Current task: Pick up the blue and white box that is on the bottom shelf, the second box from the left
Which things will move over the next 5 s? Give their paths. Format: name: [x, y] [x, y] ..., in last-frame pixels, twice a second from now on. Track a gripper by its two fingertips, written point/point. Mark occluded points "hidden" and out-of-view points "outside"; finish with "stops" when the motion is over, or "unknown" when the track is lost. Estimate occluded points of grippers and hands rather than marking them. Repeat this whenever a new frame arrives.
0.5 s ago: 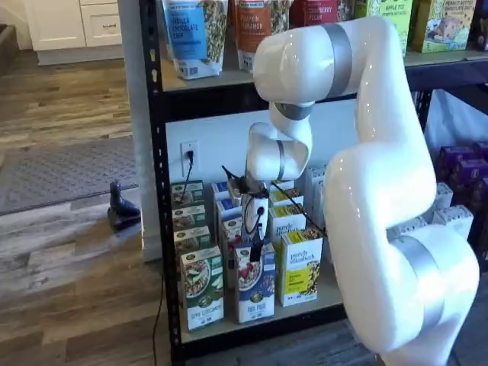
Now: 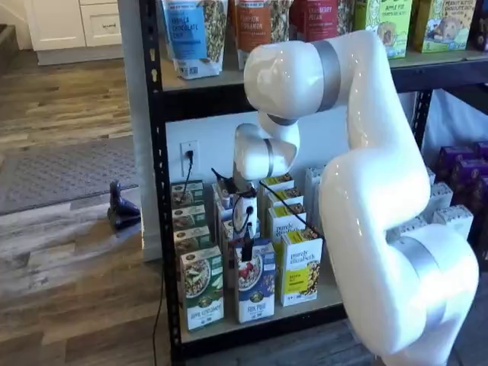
robot gripper: [246, 261]/[242, 242] [247, 263]/[243, 245] [248, 266]/[243, 248] [247, 271]/[243, 253] [250, 276]/[245, 258] [251, 279]/[246, 261] [252, 279]/[248, 264] [252, 280]/[249, 267] [253, 280]/[250, 270] stops

